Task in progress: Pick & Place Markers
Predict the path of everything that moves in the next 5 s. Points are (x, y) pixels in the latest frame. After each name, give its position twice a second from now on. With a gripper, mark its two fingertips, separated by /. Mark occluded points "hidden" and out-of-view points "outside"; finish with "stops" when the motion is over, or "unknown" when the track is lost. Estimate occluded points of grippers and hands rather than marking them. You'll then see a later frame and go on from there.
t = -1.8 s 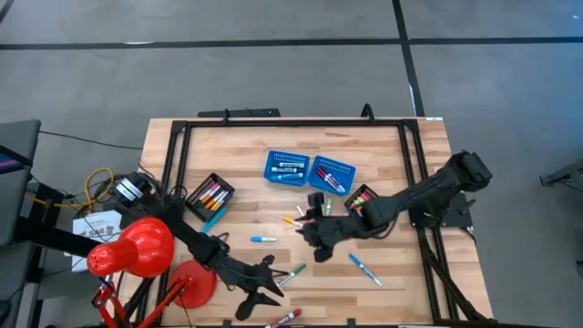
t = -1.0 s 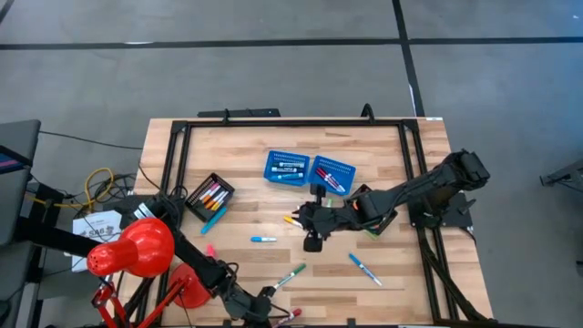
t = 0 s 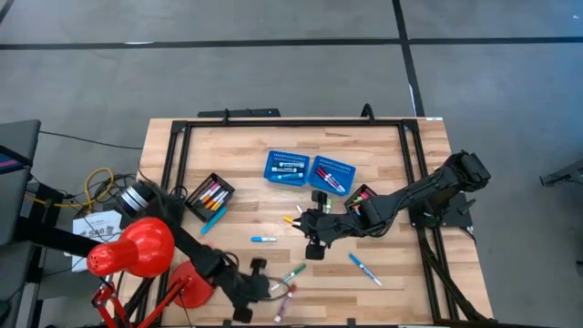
red-capped marker: (285, 303) (275, 292) (264, 280) hidden hidden hidden hidden (246, 230) (250, 194) (261, 187) (268, 182)
green-capped grey marker: (289, 277) (283, 265) (277, 253) (270, 246) (267, 242) (266, 243) (267, 245) (269, 247) stops
robot's left gripper: (270, 297)/(270, 297) (272, 282)/(272, 283) (269, 282)/(268, 293) (257, 271)/(257, 281) (248, 260)/(250, 269) (237, 256)/(240, 264) (239, 250)/(240, 253) (251, 223)/(253, 227) (254, 188)/(256, 192) (269, 180)/(270, 184) (287, 156)/(288, 160)
robot's right gripper: (293, 225)/(294, 222) (296, 241)/(296, 238) (300, 262)/(299, 259) (301, 265)/(300, 262) (301, 264)/(300, 261) (301, 264)/(300, 261) (300, 263)/(300, 260) (295, 250)/(295, 247) (288, 215)/(288, 212) (298, 217)/(298, 208) (314, 211)/(315, 201)

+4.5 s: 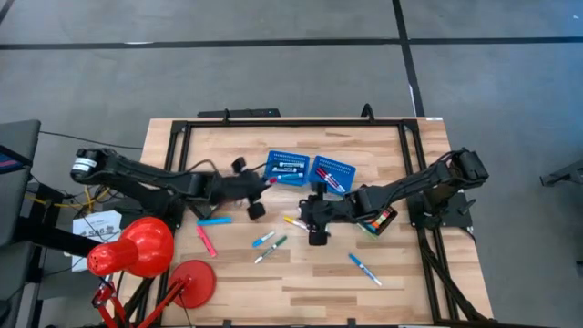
red-capped marker: (261, 187) (268, 182) (275, 178) (282, 173) stops
white marker with dark cap: (317, 232) (317, 232) (317, 232) (317, 232) (317, 232) (317, 232) (313, 236) (308, 237) (298, 228) (290, 216) (286, 209)
robot's left gripper: (269, 180)/(270, 184) (287, 156)/(288, 160) (288, 162)/(289, 169) (292, 171)/(293, 180) (282, 185)/(282, 193) (282, 185)/(282, 193) (282, 184)/(282, 192) (282, 184)/(282, 192) (283, 192)/(282, 200) (284, 206)/(282, 216) (284, 202)/(283, 211)
robot's right gripper: (298, 217)/(298, 208) (314, 211)/(315, 201) (309, 216)/(310, 206) (311, 218)/(313, 209) (319, 232)/(319, 225) (321, 239)/(322, 232) (316, 241)/(316, 234) (312, 239)/(312, 236) (302, 231)/(302, 229) (290, 215)/(291, 212) (287, 212)/(288, 209)

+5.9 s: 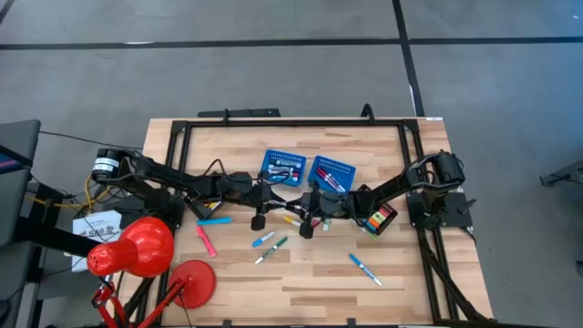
white marker with dark cap: (283, 206) (282, 206) hidden hidden hidden hidden hidden hidden hidden (218, 198) hidden
robot's left gripper: (286, 203)/(285, 207) (286, 202)/(285, 208) (286, 201)/(285, 204) (282, 198)/(282, 201) (242, 174)/(244, 176) (215, 185)/(217, 187) (213, 185)/(216, 187) (213, 182)/(216, 185) (228, 178)/(231, 180) (252, 170)/(254, 174) (266, 197)/(267, 202)
robot's right gripper: (285, 205)/(286, 202) (285, 204)/(285, 201) (285, 204)/(285, 201) (288, 207)/(291, 196) (290, 209)/(293, 197) (290, 209)/(294, 198) (290, 214)/(293, 202) (290, 214)/(293, 202) (293, 220)/(295, 209) (297, 231)/(299, 219) (295, 226)/(296, 220)

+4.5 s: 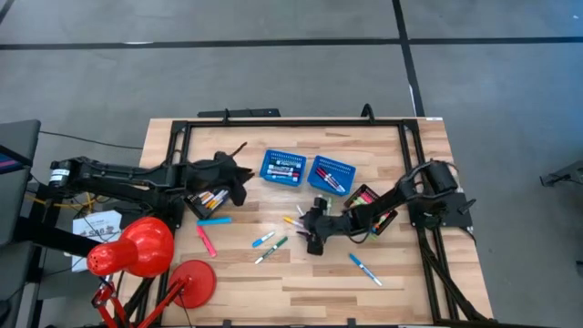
yellow-capped white marker: (294, 222) (288, 222) (283, 221) (281, 222) (281, 223) (279, 222) (264, 214) (240, 204) (217, 194) hidden hidden
robot's left gripper: (252, 170)/(254, 174) (266, 197)/(267, 202) (281, 217)/(280, 224) (281, 221)/(281, 229) (282, 222)/(282, 227) (282, 223)/(281, 226) (258, 207)/(259, 210) (212, 193)/(213, 194) (206, 196)/(210, 200) (216, 190)/(220, 194) (238, 186)/(241, 191)
robot's right gripper: (297, 231)/(299, 219) (295, 226)/(296, 220) (289, 226)/(290, 224) (286, 225)/(286, 223) (286, 225)/(286, 223) (287, 228)/(288, 222) (289, 234)/(291, 222) (289, 235)/(291, 223) (289, 235)/(291, 223) (288, 231)/(290, 220) (308, 212)/(313, 204)

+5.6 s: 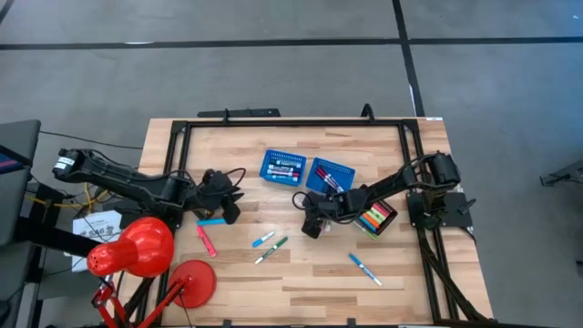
pink-capped white marker: hidden (301, 207) (271, 209) (264, 202) (261, 200) (257, 199) (252, 195) (247, 191) hidden (218, 185) (217, 186)
robot's left gripper: (240, 189)/(243, 193) (255, 198)/(256, 204) (256, 196)/(257, 206) (258, 199)/(258, 208) (259, 197)/(259, 207) (260, 195)/(260, 204) (260, 197)/(260, 199) (252, 188)/(253, 190) (222, 188)/(224, 190) (221, 177)/(222, 178) (207, 181)/(210, 183)
robot's right gripper: (308, 212)/(310, 208) (302, 208)/(303, 206) (276, 211)/(276, 209) (268, 205)/(268, 203) (261, 202)/(262, 200) (260, 201)/(260, 198) (260, 201)/(260, 197) (277, 206)/(278, 196) (283, 210)/(285, 198) stops

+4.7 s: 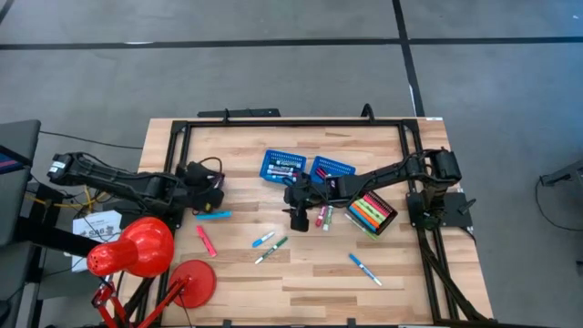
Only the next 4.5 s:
pink-capped white marker: (218, 185) (216, 187) (229, 190) hidden hidden hidden hidden hidden (221, 186) (221, 186)
light-blue-capped white marker: (263, 240) (263, 240) (263, 240) (263, 240) (263, 240) (261, 240) (266, 207) (260, 203) stops
green-capped grey marker: (271, 250) (271, 250) (271, 250) (271, 250) (271, 250) (293, 264) (317, 261) (336, 255) (351, 250) (358, 246)
black basket: (200, 189) (202, 190) (220, 190) stops
blue permanent marker: (365, 270) (365, 270) (365, 270) (365, 270) (365, 270) (365, 270) (365, 270) (366, 269) (369, 267) (375, 262)
robot's left gripper: (216, 174)/(217, 175) (210, 182)/(213, 184) (226, 188)/(232, 193) (249, 185)/(253, 192) (254, 189)/(257, 196) (254, 189)/(257, 197) (256, 196)/(258, 204) (258, 199)/(259, 207) stops
robot's right gripper: (283, 210)/(284, 199) (282, 210)/(283, 198) (277, 209)/(278, 198) (278, 224)/(277, 213) (269, 242)/(266, 233) (267, 240)/(265, 235) (269, 208)/(269, 206) (260, 204)/(260, 202) (260, 202)/(260, 200) (264, 203)/(264, 194)

